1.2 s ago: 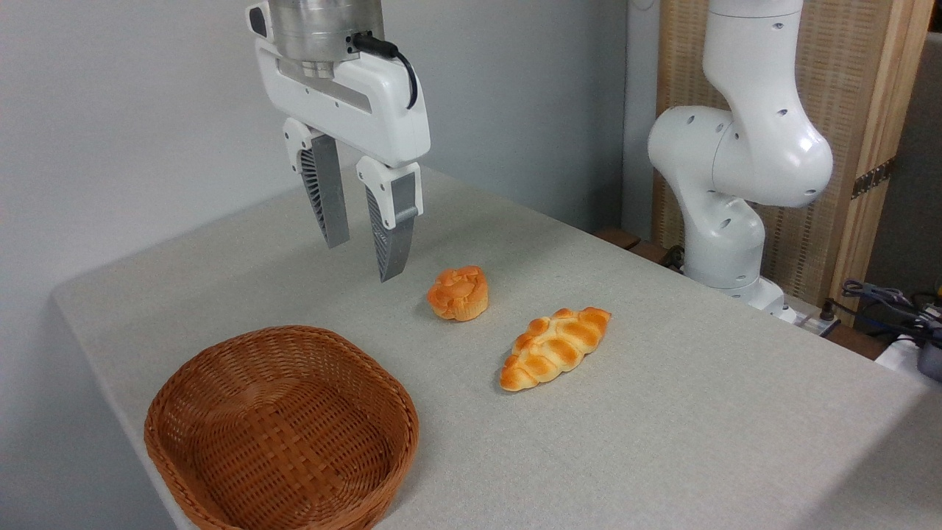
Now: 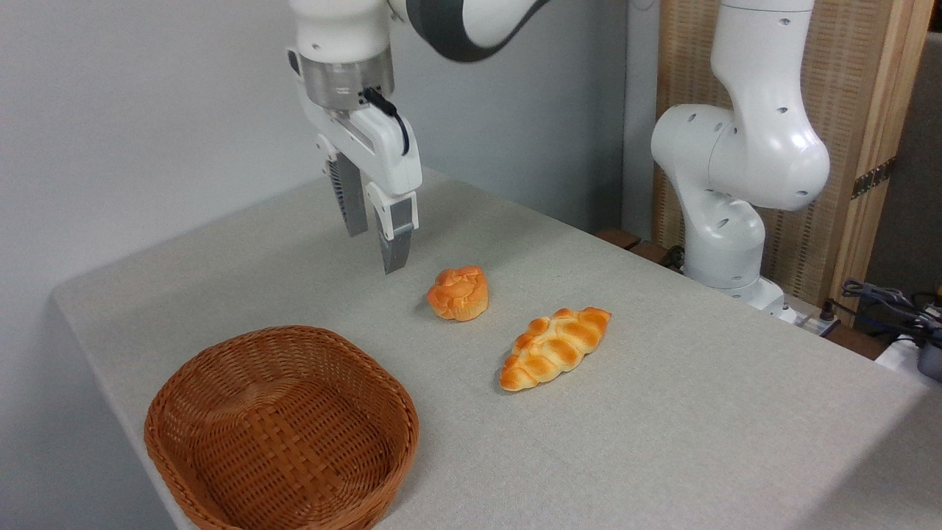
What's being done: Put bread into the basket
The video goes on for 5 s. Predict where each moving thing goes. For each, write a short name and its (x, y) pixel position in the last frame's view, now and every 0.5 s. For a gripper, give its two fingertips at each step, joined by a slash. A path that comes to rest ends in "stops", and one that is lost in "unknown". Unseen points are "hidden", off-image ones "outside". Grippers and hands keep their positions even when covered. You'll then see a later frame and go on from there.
round orange bread bun: (459, 293) (459, 293) (459, 293) (459, 293) (459, 294) (459, 294) (448, 290) (424, 281) (335, 272) (275, 323) (269, 368)
robot gripper: (358, 233)/(395, 269) (404, 245)/(435, 280) (437, 255)/(463, 289) (445, 261)/(469, 297) (446, 267)/(469, 302) (449, 272)/(470, 301) (443, 273)/(458, 293) (419, 262)/(434, 283) (331, 249)/(350, 273) (272, 297)/(291, 324) (258, 313)/(281, 347)

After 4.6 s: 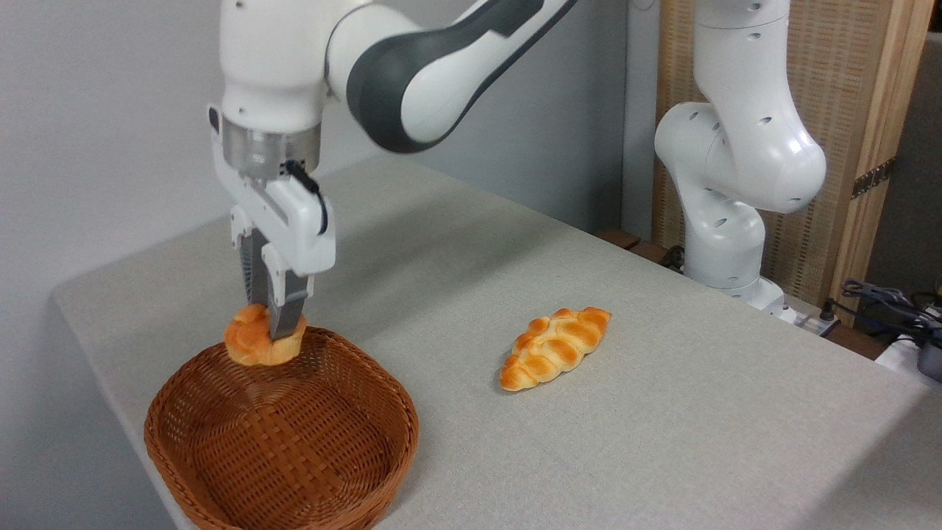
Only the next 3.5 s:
round orange bread bun: (265, 336) (270, 376) (276, 416) (272, 427) (265, 431) (259, 435) stops
robot gripper: (262, 309)/(281, 337) (257, 315)/(281, 350) (253, 320)/(281, 363) (271, 305)/(304, 346) (296, 285)/(333, 322) (320, 265)/(362, 298) (325, 257)/(371, 288) (321, 256)/(371, 287)

